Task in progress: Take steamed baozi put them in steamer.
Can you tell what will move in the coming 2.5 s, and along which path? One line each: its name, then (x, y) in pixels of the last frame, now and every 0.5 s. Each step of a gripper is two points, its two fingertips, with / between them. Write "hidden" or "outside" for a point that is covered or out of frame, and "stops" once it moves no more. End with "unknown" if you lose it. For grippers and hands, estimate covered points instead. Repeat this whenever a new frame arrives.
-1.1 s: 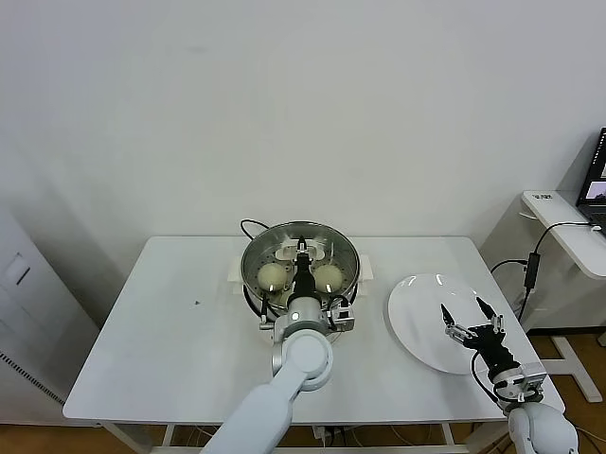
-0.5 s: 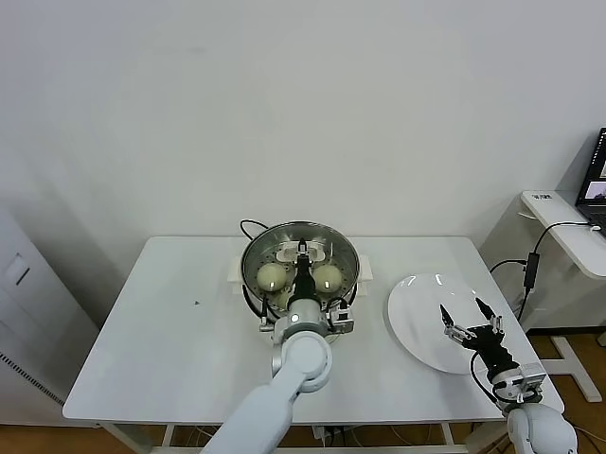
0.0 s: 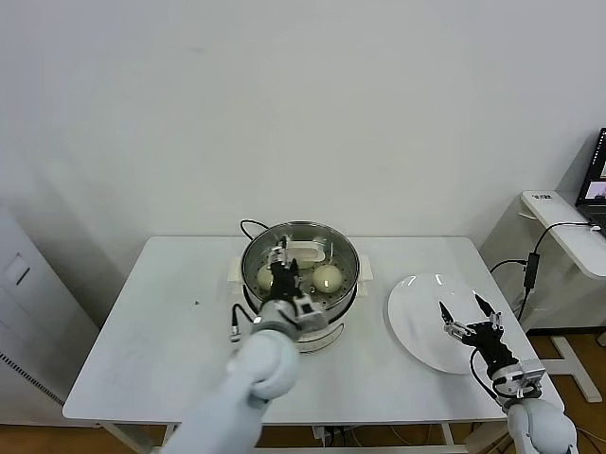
robot's left gripper: (283, 239)/(293, 259) (232, 230)/(267, 251) (170, 251)/(206, 257) (151, 274)/(186, 277) (156, 288)/(190, 291) (159, 290)/(193, 293)

